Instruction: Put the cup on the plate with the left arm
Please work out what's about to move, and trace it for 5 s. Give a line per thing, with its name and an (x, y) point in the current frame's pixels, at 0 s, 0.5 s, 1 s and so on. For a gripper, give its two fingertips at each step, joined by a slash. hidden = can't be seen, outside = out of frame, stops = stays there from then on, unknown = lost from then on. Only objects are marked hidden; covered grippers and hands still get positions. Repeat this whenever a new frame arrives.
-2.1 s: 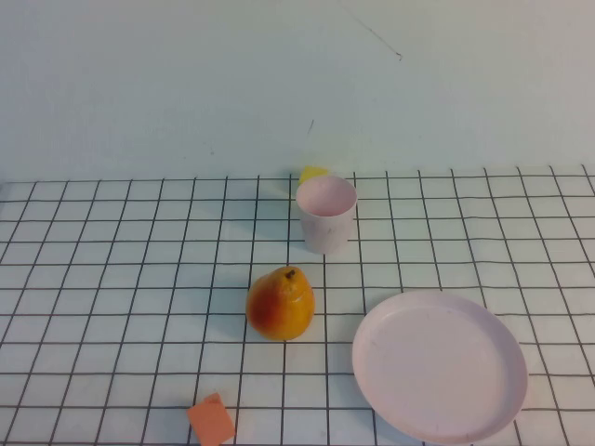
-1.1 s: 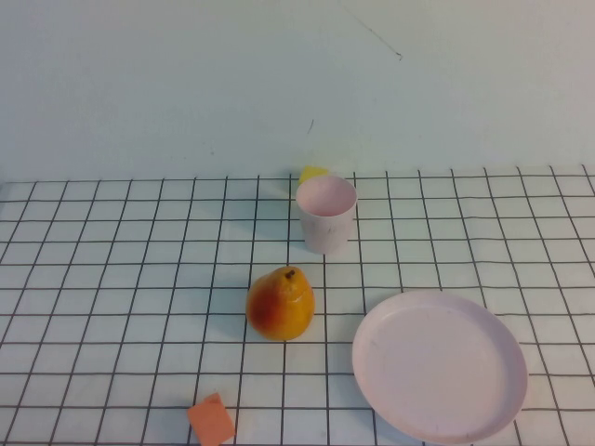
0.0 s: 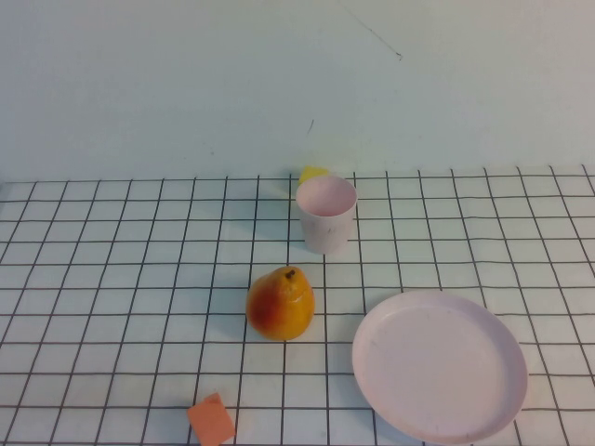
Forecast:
pink cup: (326, 214) (326, 214) (326, 214) (326, 214) (326, 214) (326, 214) (326, 214) (326, 214) (341, 202) (381, 236) (419, 301)
robot's left gripper: outside outside outside outside (47, 287)/(48, 287) (139, 169)/(177, 168) (247, 166)/(286, 173) (273, 190)/(306, 195) (301, 202)/(302, 202) (408, 265)/(410, 266) (419, 317)/(420, 319)

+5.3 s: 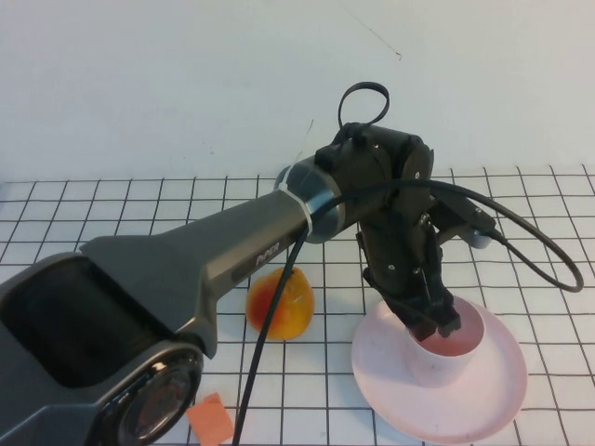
robot's left gripper: (403, 310)/(423, 332) (330, 70)/(349, 79) outside outside (157, 293)/(158, 293) (58, 277)/(58, 277) outside outside stops

